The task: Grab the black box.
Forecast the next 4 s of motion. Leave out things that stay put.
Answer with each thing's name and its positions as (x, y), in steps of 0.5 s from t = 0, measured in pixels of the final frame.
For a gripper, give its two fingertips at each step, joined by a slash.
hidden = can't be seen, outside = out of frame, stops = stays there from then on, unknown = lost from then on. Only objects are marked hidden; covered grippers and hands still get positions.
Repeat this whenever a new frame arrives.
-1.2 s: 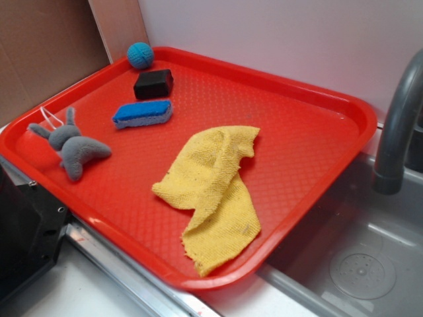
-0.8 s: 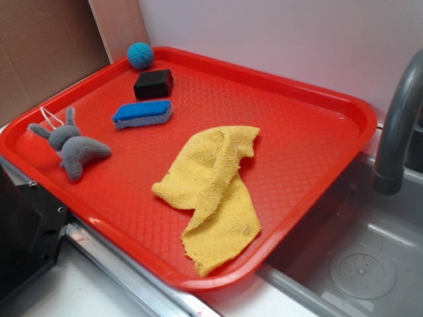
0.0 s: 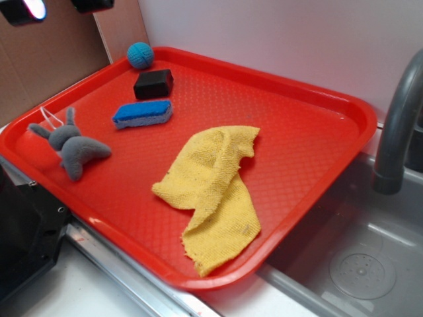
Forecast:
black box: (153, 85) (153, 85) (153, 85) (153, 85) (153, 85) (154, 86) (151, 88) (139, 48) (132, 24)
robot's right gripper: (42, 18)/(96, 6) (81, 45)/(130, 35) (105, 59)/(149, 52) (128, 71)/(169, 65) (137, 85)/(177, 80) (139, 93)/(179, 88) (138, 96)/(176, 92) (124, 55)/(168, 54) (119, 29)/(170, 31)

